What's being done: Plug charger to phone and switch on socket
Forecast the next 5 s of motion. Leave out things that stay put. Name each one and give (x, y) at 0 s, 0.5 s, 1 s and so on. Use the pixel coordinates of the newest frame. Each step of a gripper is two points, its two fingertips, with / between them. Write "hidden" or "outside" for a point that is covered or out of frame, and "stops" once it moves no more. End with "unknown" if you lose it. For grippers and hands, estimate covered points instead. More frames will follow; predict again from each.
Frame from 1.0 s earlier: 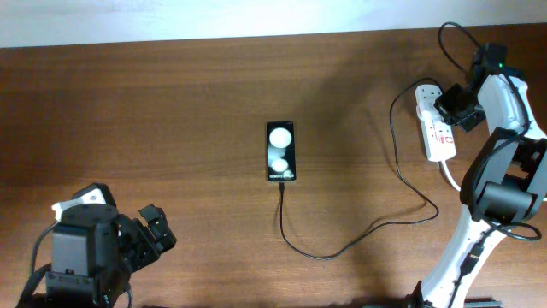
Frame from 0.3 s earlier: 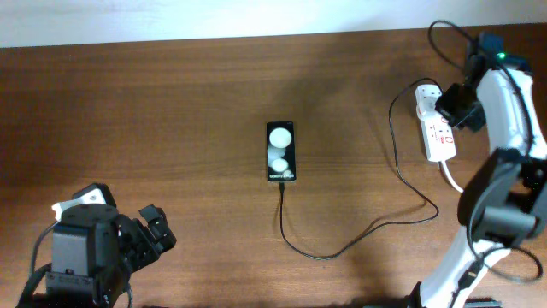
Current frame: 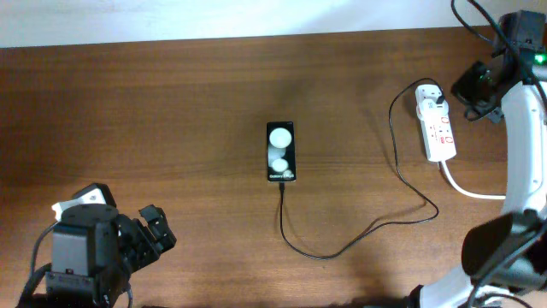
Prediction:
robot's left gripper: (112, 240)/(162, 213) (85, 273)/(132, 239) outside/(131, 291) outside outside outside stops
robot's right gripper: (468, 100)/(468, 100) (426, 83)/(427, 83) (432, 84)/(432, 84) (441, 100)/(442, 100) (501, 176)/(501, 176) (499, 272)/(511, 278) (472, 258)/(527, 285) (449, 217)/(490, 238) (436, 194)/(474, 214) (422, 172)/(455, 188) (403, 176)/(447, 185)

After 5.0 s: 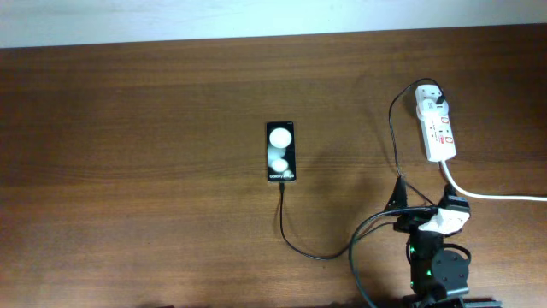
robot's left gripper: outside outside outside outside (96, 304)/(139, 279) (142, 224)/(177, 209) (142, 187)/(189, 190) (136, 197)/(183, 195) stops
robot's right gripper: (401, 177)/(446, 185) (388, 183)/(436, 181) (402, 180)/(450, 184) stops

